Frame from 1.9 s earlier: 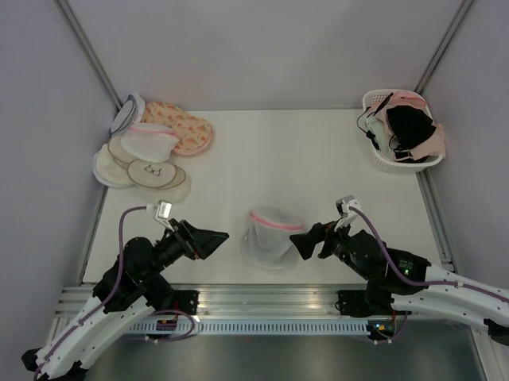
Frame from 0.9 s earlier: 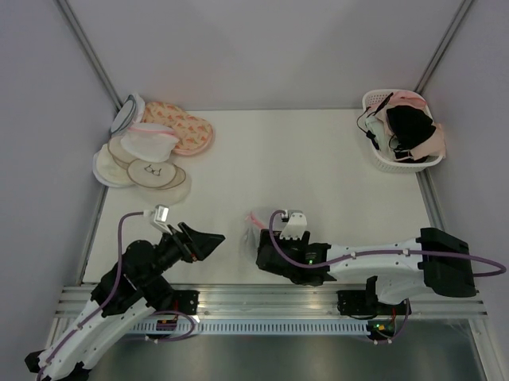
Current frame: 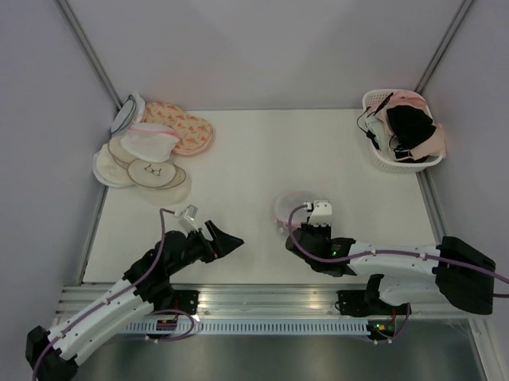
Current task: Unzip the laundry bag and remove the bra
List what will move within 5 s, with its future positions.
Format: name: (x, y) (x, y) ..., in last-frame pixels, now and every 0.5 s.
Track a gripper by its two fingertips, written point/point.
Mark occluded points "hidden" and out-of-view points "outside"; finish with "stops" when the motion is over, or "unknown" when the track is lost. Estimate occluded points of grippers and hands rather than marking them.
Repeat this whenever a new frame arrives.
white mesh laundry bag with pink zipper: (302, 216) (293, 221) (288, 224) (291, 223) (283, 226) (262, 230) (265, 229) (270, 235) (277, 239) (278, 241) (273, 242)
robot's left gripper: (228, 246)/(242, 240) (258, 217)/(270, 210) (255, 218)/(268, 205) (272, 217)/(275, 213) (265, 217)/(265, 217) (242, 229)/(242, 229) (248, 227)/(248, 227) (252, 233)/(252, 233) (260, 239)/(260, 239) (262, 240)/(262, 240) (258, 248)/(258, 248)
robot's right gripper: (313, 229)/(313, 229) (301, 230)/(301, 230) (299, 232)/(299, 232) (300, 232)/(300, 232) (291, 235)/(308, 229) (271, 251)/(289, 241) (257, 273)/(271, 263) (259, 270)/(267, 263) (258, 265)/(268, 258) (267, 253)/(267, 253) (272, 261)/(272, 261)

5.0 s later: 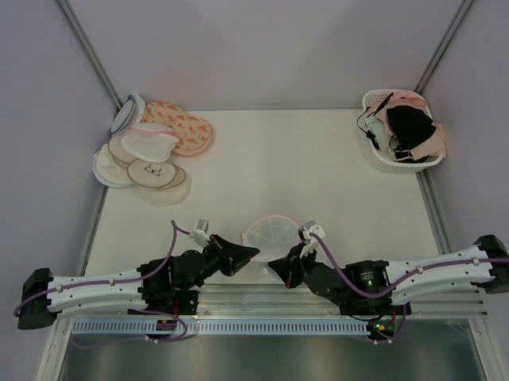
white mesh laundry bag with pink zipper: (273, 242) (252, 240) (248, 238) (256, 239) (258, 239) (259, 240) (260, 240) (260, 240) (261, 241) (253, 242) (249, 239)
robot's left gripper: (257, 249)/(257, 249) (233, 251)/(233, 251) (230, 248)/(230, 248) (243, 248)/(243, 248) (245, 247)/(245, 247) (246, 248)/(246, 248) (246, 249)/(246, 249) (247, 249)/(247, 249) (248, 249)/(248, 249) (235, 252)/(235, 252) (233, 247)/(233, 247)
robot's right gripper: (272, 262)/(272, 262) (301, 257)/(301, 257) (283, 267)/(289, 262) (253, 272)/(261, 266) (255, 272)/(267, 265) (265, 268)/(278, 262) (268, 260)/(278, 257) (262, 268)/(270, 264) (274, 260)/(274, 260) (297, 262)/(297, 262) (285, 269)/(296, 263)

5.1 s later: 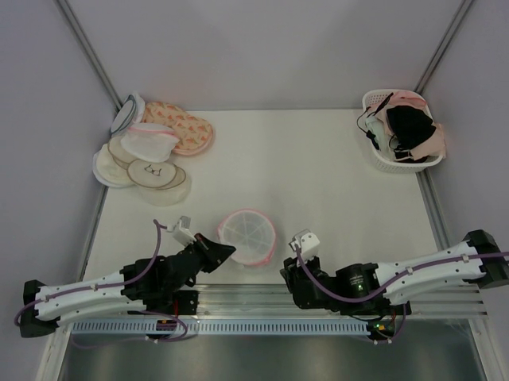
white mesh laundry bag with pink zipper: (249, 239) (251, 240) (251, 238) (252, 236) (285, 227) (289, 213) (286, 208) (286, 208) (287, 206) (289, 206) (293, 203)
robot's left gripper: (233, 247)/(233, 247) (237, 249)/(237, 249) (238, 250)/(238, 250) (236, 244)/(236, 244) (271, 226)/(271, 226) (262, 199)/(276, 193) (246, 218)/(261, 208) (262, 219)/(271, 199) (281, 195)/(281, 170) (279, 198)/(279, 194) (285, 202)/(285, 202)
robot's right gripper: (281, 271)/(291, 265) (263, 266)/(271, 260) (275, 255)/(275, 255) (285, 255)/(285, 255) (299, 254)/(299, 254) (289, 258)/(289, 258) (284, 255)/(284, 255) (289, 247)/(293, 245) (295, 246)/(298, 245) (300, 245)/(300, 245) (293, 249)/(304, 244)

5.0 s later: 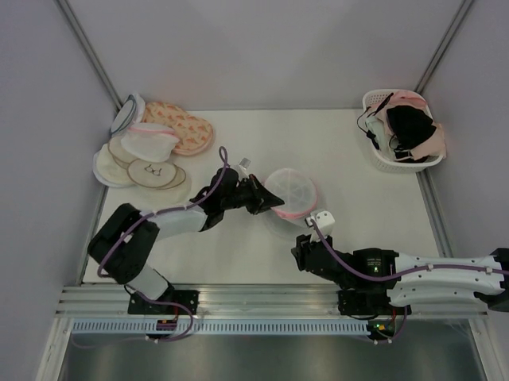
white mesh laundry bag with pink zipper: (293, 202) (277, 211) (273, 216) (272, 217) (271, 219) (274, 214) (277, 196) (276, 197) (274, 195) (273, 198) (274, 209)
robot's left gripper: (283, 202)/(283, 202) (267, 226)/(267, 226) (264, 223)/(264, 223) (263, 227)/(263, 227) (261, 229)/(261, 229) (262, 220)/(262, 220) (256, 208)/(276, 206) (274, 196)/(291, 181) (284, 190)/(290, 181) (290, 199)/(290, 199) (279, 223)/(279, 223)
robot's right gripper: (292, 250)/(304, 245) (273, 257)/(285, 251) (257, 259)/(268, 254) (265, 244)/(266, 244) (280, 247)/(280, 247) (312, 245)/(312, 245) (301, 246)/(301, 246) (302, 248)/(302, 248) (307, 246)/(307, 246) (305, 249)/(307, 248) (285, 258)/(296, 253)

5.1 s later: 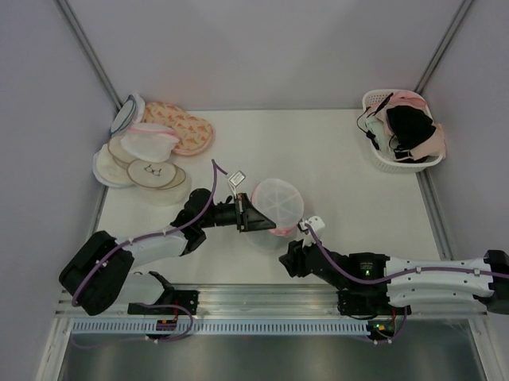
white mesh laundry bag with pink zipper: (274, 213) (266, 224) (266, 227) (270, 225) (277, 226) (285, 229) (288, 231) (288, 229) (283, 225) (279, 223) (283, 233)
black and yellow bra: hidden hidden hidden hidden hidden (280, 233) hidden hidden hidden (277, 238) (282, 247)
robot's left gripper: (276, 225)/(276, 225) (270, 237)/(270, 237) (269, 241)/(269, 241) (263, 244)/(263, 244) (270, 231)/(272, 232) (269, 225)/(283, 224) (269, 247)/(277, 245) (274, 238)/(274, 238) (266, 230)/(266, 230) (267, 222)/(267, 222) (282, 238)/(282, 238)
robot's right gripper: (280, 258)/(290, 253) (273, 252)/(283, 246) (278, 249)/(278, 249) (296, 251)/(296, 251) (303, 246)/(303, 246) (287, 252)/(287, 252) (277, 255)/(277, 255) (289, 254)/(289, 254) (311, 247)/(311, 247) (296, 244)/(324, 237) (273, 214)/(303, 207)

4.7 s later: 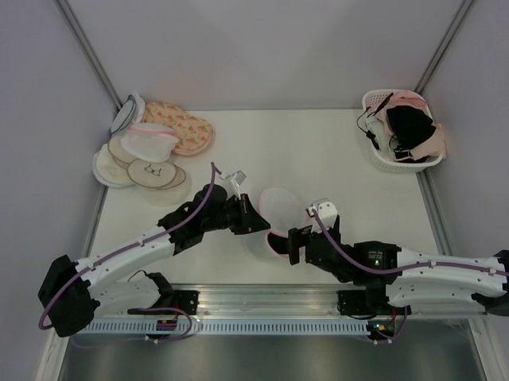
white mesh laundry bag with pink zipper: (278, 223) (285, 238) (290, 250) (291, 259) (290, 261) (288, 257) (280, 249) (277, 245) (276, 246) (275, 249) (273, 252)
black and yellow bra: (276, 238) (286, 252) (292, 261) (290, 266) (293, 266) (292, 263) (272, 255) (262, 251) (260, 252) (258, 256) (256, 259)
robot's left gripper: (269, 226)/(270, 226) (286, 242)/(286, 242) (286, 251)/(286, 251) (283, 246)/(285, 246) (267, 240)/(285, 241) (284, 249)/(284, 249) (257, 231)/(257, 231) (251, 238)/(251, 238) (250, 240)/(250, 240) (248, 245)/(248, 245) (249, 247)/(249, 247)
robot's right gripper: (286, 243)/(313, 233) (273, 200)/(304, 197) (272, 201)/(301, 200) (291, 218)/(291, 218) (304, 209)/(304, 209) (311, 207)/(311, 207) (348, 204)/(368, 208) (290, 231)/(309, 227) (265, 248)/(279, 244) (261, 258)/(267, 257) (262, 250)/(264, 249)

